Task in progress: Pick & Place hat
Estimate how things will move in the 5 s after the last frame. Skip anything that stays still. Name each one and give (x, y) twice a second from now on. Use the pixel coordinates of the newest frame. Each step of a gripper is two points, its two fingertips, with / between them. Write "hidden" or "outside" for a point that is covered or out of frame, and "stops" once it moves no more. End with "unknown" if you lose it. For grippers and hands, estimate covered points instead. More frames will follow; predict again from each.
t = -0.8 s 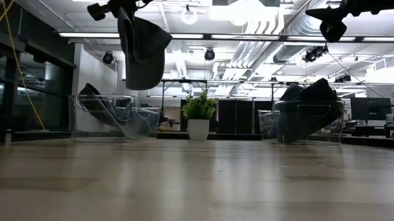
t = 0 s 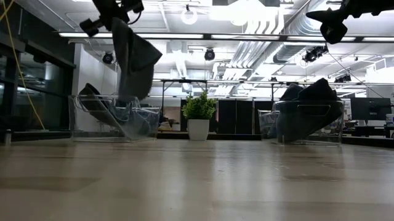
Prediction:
dark gray baseball cap: (135, 60) (132, 82) (127, 93) (121, 99) (116, 102) stops
robot's left gripper: (128, 40)/(128, 40) (127, 60)/(127, 60) (122, 80)/(122, 80) (115, 88)/(115, 88) (103, 92)/(110, 91) (100, 92)/(113, 91) (98, 83)/(110, 85) (118, 49)/(125, 40) (102, 24)/(104, 6) (94, 14)/outside (106, 23)/(104, 1)
robot's right gripper: outside/(307, 13) outside/(307, 18) (314, 5)/(307, 24) (310, 12)/(305, 30) (308, 20)/(306, 37) (307, 21)/(305, 37) (307, 20)/(305, 37) (307, 17)/(305, 35) outside/(316, 18) (313, 11)/(307, 29) (306, 16)/(300, 32)

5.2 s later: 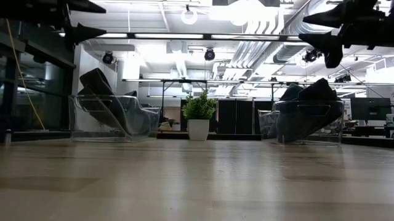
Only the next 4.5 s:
robot's left gripper: (108, 32)/(107, 13) (112, 50)/(113, 32) (112, 50)/(113, 33) (113, 50)/(113, 34) (116, 47)/(111, 31) (114, 49)/(109, 35) (107, 61)/(95, 44) (106, 72)/(95, 55) stops
robot's right gripper: (304, 18)/(299, 34) (296, 28)/(293, 42) (297, 32)/(294, 45) (294, 49)/(292, 60) (295, 45)/(292, 57) (299, 39)/(293, 52) (302, 42)/(295, 54) (302, 50)/(295, 62) stops

